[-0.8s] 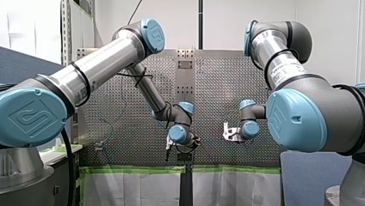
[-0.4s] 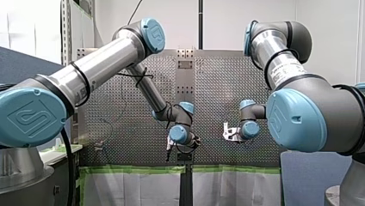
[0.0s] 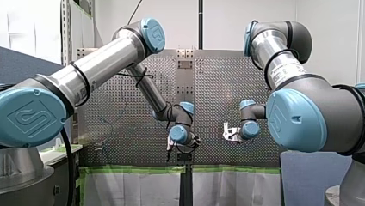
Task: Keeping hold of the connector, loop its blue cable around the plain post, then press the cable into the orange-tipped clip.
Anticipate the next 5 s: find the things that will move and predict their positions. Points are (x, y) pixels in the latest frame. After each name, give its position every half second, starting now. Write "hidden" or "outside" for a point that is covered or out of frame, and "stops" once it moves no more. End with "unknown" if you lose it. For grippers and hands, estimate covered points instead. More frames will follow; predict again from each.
robot's left gripper: (197, 143) (195, 141) (188, 129) (185, 117) (182, 109) (177, 102) (168, 103) (164, 117) (158, 125) stops
robot's right gripper: (238, 138) (238, 138) (238, 139) (237, 139) (241, 138) (241, 124) (241, 117) stops

